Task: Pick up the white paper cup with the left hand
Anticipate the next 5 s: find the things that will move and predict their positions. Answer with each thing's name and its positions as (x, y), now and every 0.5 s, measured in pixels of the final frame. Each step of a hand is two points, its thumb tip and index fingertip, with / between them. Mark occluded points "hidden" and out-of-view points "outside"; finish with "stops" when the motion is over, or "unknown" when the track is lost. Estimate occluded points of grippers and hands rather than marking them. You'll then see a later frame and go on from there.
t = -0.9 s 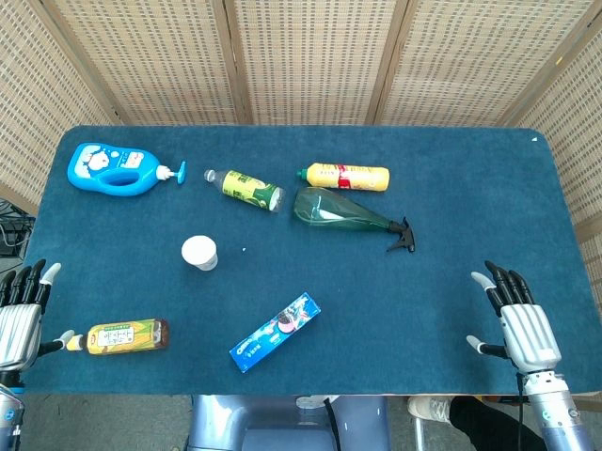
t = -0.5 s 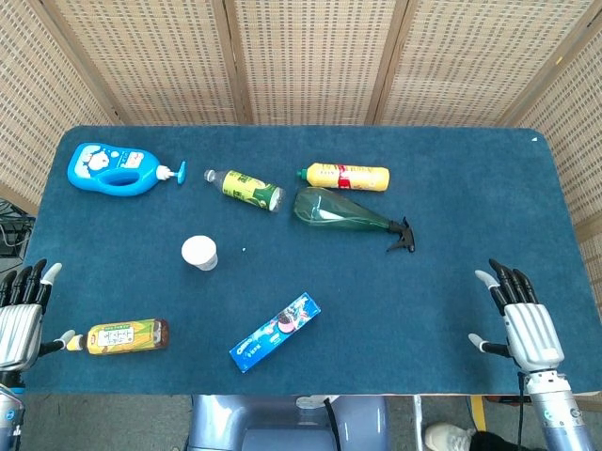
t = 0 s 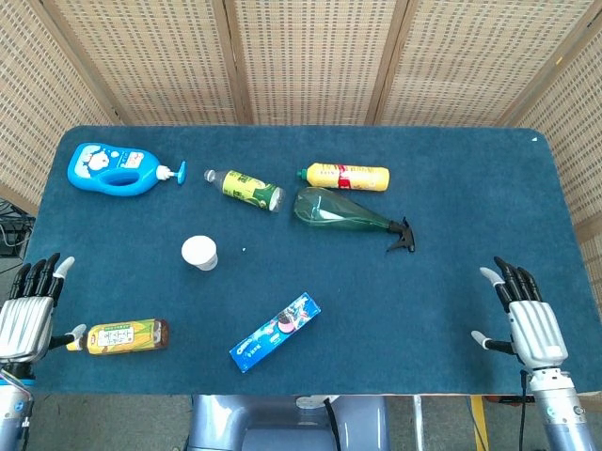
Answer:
white paper cup: (200, 253) (200, 253) (201, 253) (201, 253) (203, 255) (209, 253) (201, 258) (186, 261) (185, 270) (188, 290) (187, 286)
left robot hand: (84, 326)/(72, 257) (126, 286)/(127, 225) (175, 271)/(185, 219) (195, 273)/(205, 228) (204, 270)/(211, 236) (211, 265)/(214, 238) (203, 270)/(205, 244) (186, 275)/(188, 244) (190, 268)/(182, 212) (199, 286)/(201, 246) (202, 294)/(202, 259)
right robot hand: (472, 333)/(481, 269) (476, 329)/(485, 266) (479, 327)/(490, 264) (481, 326)/(494, 263) (483, 324)/(496, 261) (481, 325)/(495, 262) (478, 326)/(491, 263) (477, 328)/(489, 265) (478, 327)/(490, 264) (481, 326)/(494, 262) (481, 325)/(494, 262)

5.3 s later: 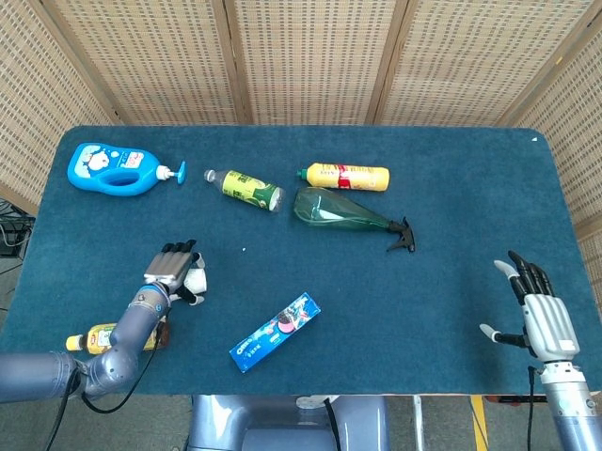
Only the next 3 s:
white paper cup: (186, 284) (186, 282) (195, 267) (210, 251) (208, 259) (205, 265) (197, 263)
left robot hand: (203, 299)/(203, 266) (204, 294)/(203, 268) (211, 280)/(211, 253) (220, 263)/(222, 235) (215, 269)/(217, 243) (206, 274)/(207, 247) (188, 274)/(188, 241)

